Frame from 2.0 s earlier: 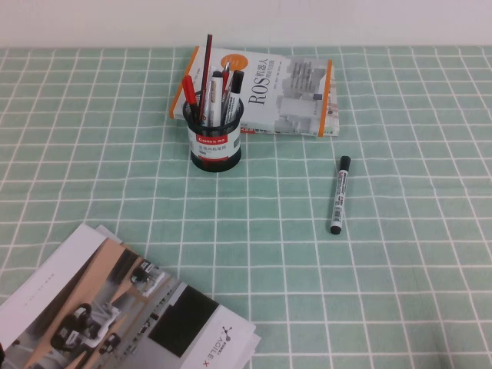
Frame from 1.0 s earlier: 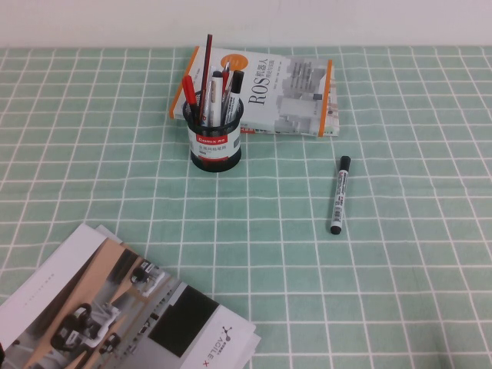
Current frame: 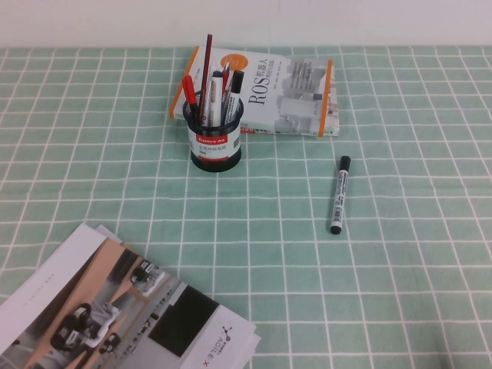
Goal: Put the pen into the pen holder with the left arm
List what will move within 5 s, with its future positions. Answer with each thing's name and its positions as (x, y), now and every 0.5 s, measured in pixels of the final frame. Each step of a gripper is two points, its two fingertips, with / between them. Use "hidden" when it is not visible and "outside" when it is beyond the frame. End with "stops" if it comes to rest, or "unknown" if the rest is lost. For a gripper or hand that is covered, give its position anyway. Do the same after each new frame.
black and white marker pen: (341, 194) (341, 194) (341, 194) (341, 194) (341, 194) (341, 194) (335, 196) (329, 198) (324, 192) (321, 174) (292, 129)
robot's left gripper: outside (25, 260)/(25, 260) (170, 221)/(170, 221) (312, 186)/(312, 186) (333, 188)/(333, 188) (332, 183)/(355, 189) (324, 199)/(346, 207) (315, 212)/(325, 216) (299, 227)/(306, 231) (295, 220)/(301, 225) (286, 160)/(294, 165)

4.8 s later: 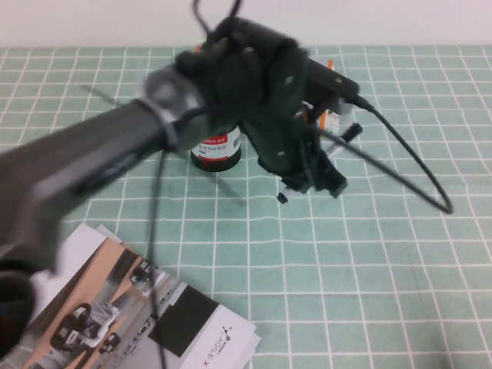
black and white marker pen: (320, 163) (251, 78) (209, 46) (191, 47) (198, 65) (208, 80) (205, 89) (202, 97) stops
robot's left gripper: (298, 179)/(306, 184) (248, 102)/(256, 105) (190, 65)/(198, 65) (195, 80)/(203, 81) (199, 95)/(206, 95) (202, 99)/(218, 101) (180, 89)/(198, 92) (133, 105)/(133, 105) (91, 179)/(91, 179) (83, 205)/(83, 205) outside

